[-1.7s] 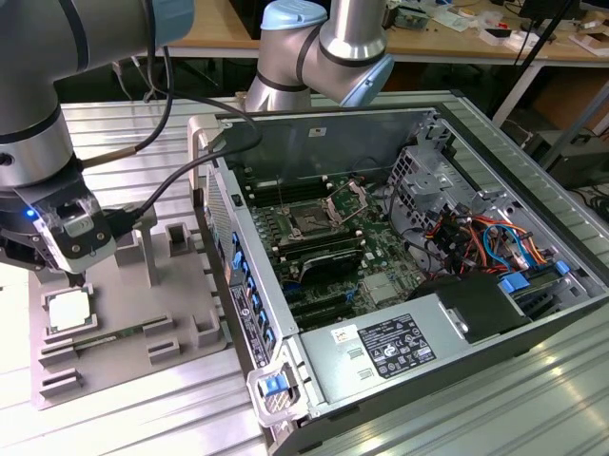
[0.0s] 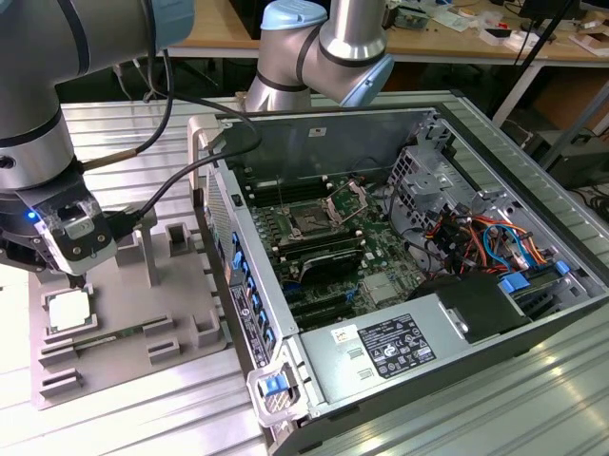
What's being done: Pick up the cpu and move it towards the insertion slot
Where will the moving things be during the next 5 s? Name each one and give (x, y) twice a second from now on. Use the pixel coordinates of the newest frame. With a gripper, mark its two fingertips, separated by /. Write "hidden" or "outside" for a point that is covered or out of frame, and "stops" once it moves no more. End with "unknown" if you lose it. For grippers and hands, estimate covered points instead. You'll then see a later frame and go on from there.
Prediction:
gripper: (78, 278)/(77, 278) (78, 278)/(77, 278) (78, 279)/(78, 279) (79, 279)/(78, 279) (79, 279)/(78, 279) (79, 280)/(78, 280) (79, 280)/(79, 281) (79, 282)/(78, 282) (77, 286)/(77, 286) (73, 293)/(72, 293) (72, 296)/(71, 297)

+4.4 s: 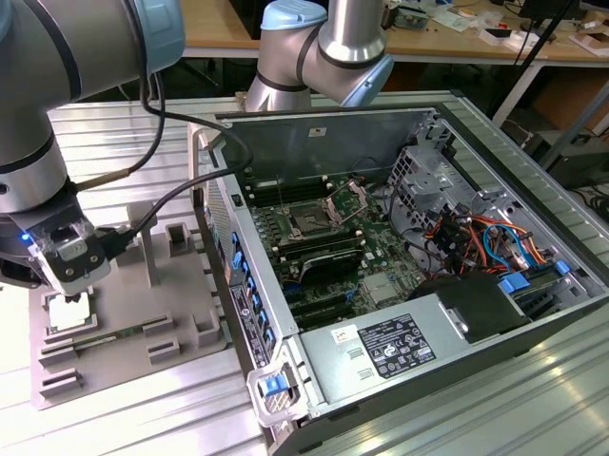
gripper: (73, 292)/(73, 292) (72, 295)/(71, 296) (71, 298)/(71, 298) (71, 299)/(71, 299) (72, 299)/(71, 300) (72, 300)/(72, 300) (72, 302)/(72, 302) stops

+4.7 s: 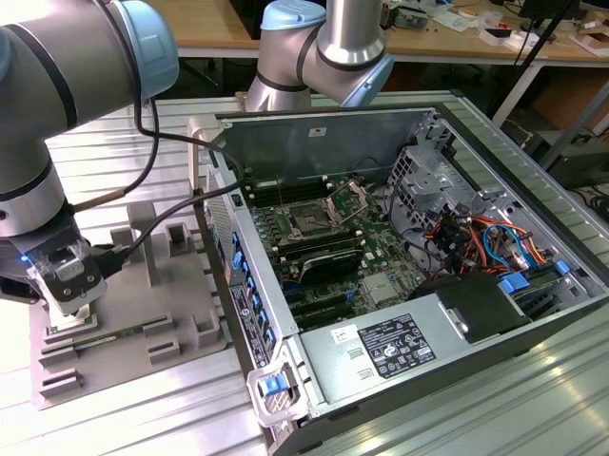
gripper: (71, 305)/(70, 306) (71, 306)/(71, 306) (71, 306)/(71, 306) (73, 305)/(68, 307) (88, 302)/(52, 310) (94, 300)/(46, 310) stops

